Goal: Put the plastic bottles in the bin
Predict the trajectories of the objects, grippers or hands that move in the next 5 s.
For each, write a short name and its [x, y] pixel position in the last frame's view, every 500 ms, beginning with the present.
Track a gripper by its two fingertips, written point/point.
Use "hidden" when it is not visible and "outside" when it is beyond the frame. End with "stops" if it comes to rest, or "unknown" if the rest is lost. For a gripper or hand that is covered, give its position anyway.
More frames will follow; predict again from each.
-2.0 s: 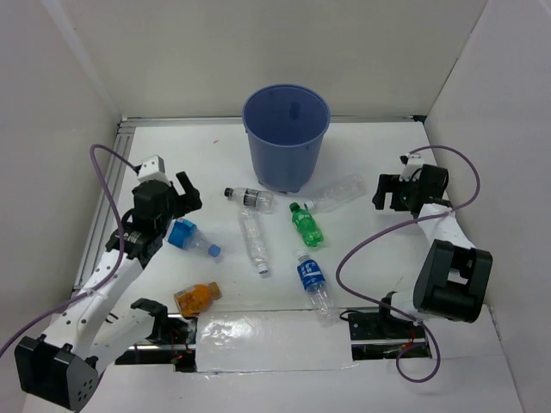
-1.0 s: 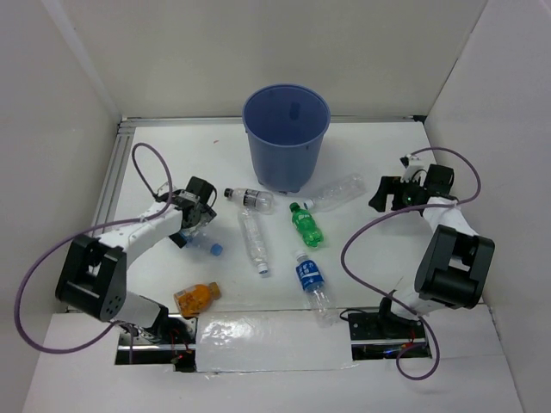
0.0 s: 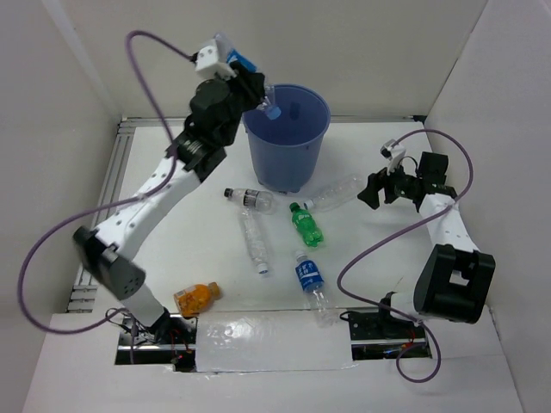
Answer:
small bottle with blue cap and blue label: [246, 74] [303, 124] hidden hidden hidden hidden hidden hidden hidden hidden hidden
wide clear unlabelled bottle: [337, 193] [337, 193] [336, 196] [335, 197] [341, 128] hidden hidden hidden hidden hidden hidden
slim clear unlabelled bottle: [254, 241] [254, 241] [254, 241] [254, 241] [254, 241] [254, 238] [255, 235] [284, 137] [290, 122] [286, 141] [286, 141]
green bottle: [307, 225] [307, 225] [306, 225] [306, 226] [307, 225] [307, 225] [307, 225] [307, 225] [307, 225] [303, 230] [293, 154]
robot's left gripper: [249, 79]/[262, 75] [265, 94]/[295, 90] [201, 193]/[229, 179] [209, 249]/[239, 240] [236, 239]/[264, 241] [239, 240]/[266, 242] [248, 242]/[261, 243] [280, 149]/[296, 153] [268, 115]/[297, 115] [223, 164]/[251, 168] [213, 220]/[234, 204]
robot's right gripper: [358, 195]/[375, 182] [354, 206]/[359, 177] [341, 210]/[333, 184] [342, 209]/[337, 195] [342, 143]/[347, 123] [275, 105]/[282, 81] [331, 93]/[337, 86] [326, 231]/[336, 211] [305, 237]/[320, 221] [305, 238]/[311, 228] [300, 167]/[305, 148]

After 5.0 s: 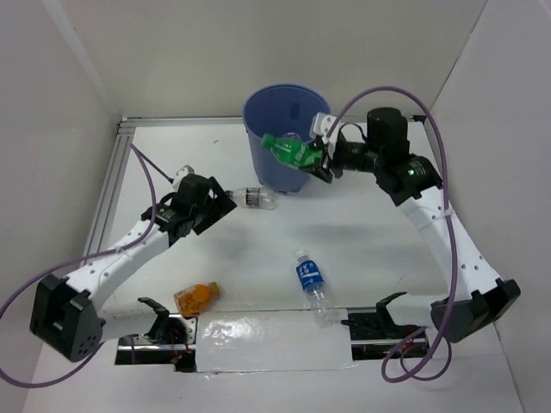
green bottle: [293, 151] [295, 117] [296, 130] stops
clear bottle with black cap and black label: [251, 198] [252, 198] [259, 197] [257, 164] [287, 112] [287, 132] [294, 134] stops
large bottle with white cap and blue label: [315, 287] [315, 287] [315, 287] [315, 287] [315, 287] [323, 285] [321, 233] [297, 142] [312, 76] [303, 107] [284, 115]
robot's left gripper: [213, 220]/[234, 204] [229, 207]/[240, 183] [241, 200]/[247, 186] [234, 162]/[244, 151] [264, 88]/[282, 80] [235, 108]/[265, 103] [211, 220]/[239, 211] [216, 262]/[248, 257] [207, 251]/[236, 262] [197, 265]/[224, 279] [194, 284]/[218, 300]
robot's right gripper: [300, 167]/[305, 148] [291, 120]/[308, 95] [315, 186]/[328, 157] [318, 232]/[321, 223] [300, 257]/[313, 244] [295, 273]/[308, 258] [291, 264]/[295, 257] [274, 128]/[277, 117] [302, 47]/[310, 36] [296, 87]/[312, 74] [317, 103]/[332, 91]

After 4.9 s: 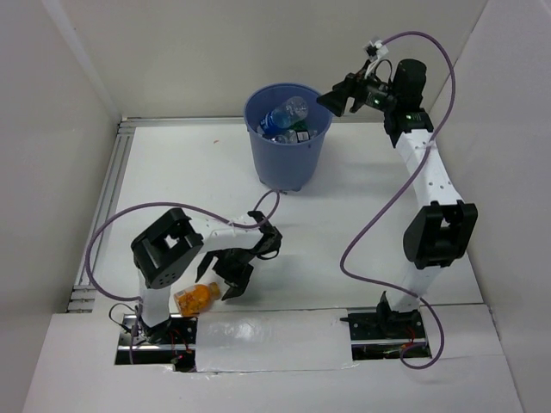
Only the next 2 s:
orange bottle: [197, 298] [199, 305] [269, 233] [268, 113] [269, 120]
robot's left gripper: [197, 281]/[221, 298] [197, 290]/[208, 298] [272, 219]/[286, 223] [250, 90]/[264, 85] [253, 100]/[281, 93]
robot's right gripper: [317, 98]/[332, 87] [326, 108]/[341, 93] [358, 115]/[375, 101] [357, 189]/[369, 179] [356, 197]/[380, 183]

